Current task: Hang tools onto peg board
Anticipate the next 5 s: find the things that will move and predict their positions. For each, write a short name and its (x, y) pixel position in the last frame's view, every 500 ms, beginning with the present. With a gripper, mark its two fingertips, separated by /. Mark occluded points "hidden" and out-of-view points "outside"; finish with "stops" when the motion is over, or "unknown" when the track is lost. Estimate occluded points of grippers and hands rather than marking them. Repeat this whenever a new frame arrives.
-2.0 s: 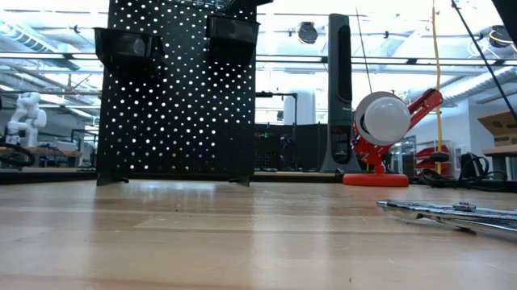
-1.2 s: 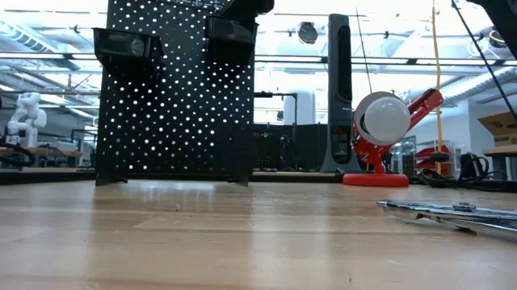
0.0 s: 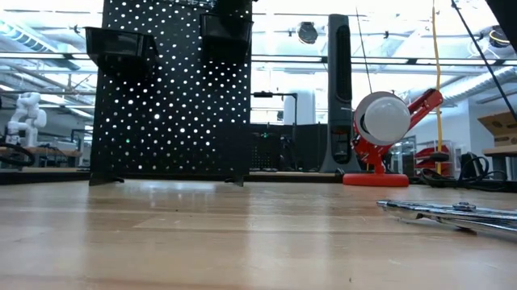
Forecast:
black pegboard with bins: (171, 82) (171, 82) (171, 82) (171, 82) (171, 82) (171, 82) (173, 82) (176, 83) (179, 83) stops
right gripper: (212, 19)/(225, 22) outside outside outside (222, 3)/(231, 4) (222, 5)/(231, 5) (221, 8)/(231, 9) (220, 12)/(231, 14) (219, 16)/(231, 19) (220, 26)/(234, 29) (220, 33)/(234, 36)

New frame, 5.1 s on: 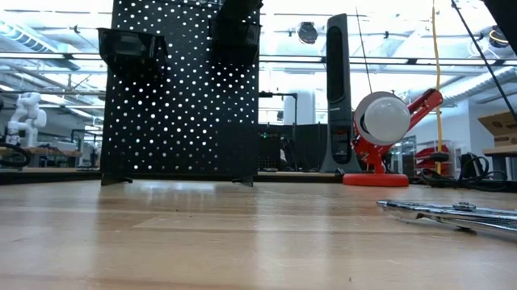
black pegboard with bins: (182, 83) (182, 83) (182, 83) (182, 83) (183, 83) (184, 83) (188, 83) (195, 83) stops
gray tool with black prongs: hidden hidden hidden hidden (235, 11) hidden hidden (346, 37) (289, 112) (268, 146) (256, 171)
right gripper: (220, 35)/(233, 37) (223, 39)/(234, 41) (225, 39)/(236, 40) (228, 26)/(240, 27) (230, 2)/(243, 2) outside outside (334, 18)/(345, 16) (284, 63)/(311, 45) outside outside

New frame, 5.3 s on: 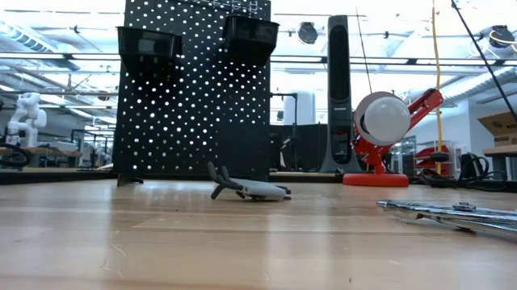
black pegboard with bins: (195, 83) (195, 83) (195, 83) (195, 83) (197, 82) (199, 82) (197, 82) (202, 79) (213, 74) (225, 70) (238, 66)
left gripper: outside (114, 6)/(109, 7) (125, 9)/(117, 14) (138, 10)/(130, 18) (149, 9)/(141, 17) (155, 6)/(148, 13) (157, 3)/(151, 8) outside outside outside outside

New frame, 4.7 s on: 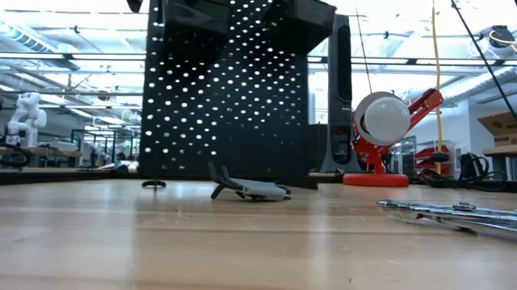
black pegboard with bins: (229, 68) (244, 64) (258, 60) (260, 59) (260, 57) stops

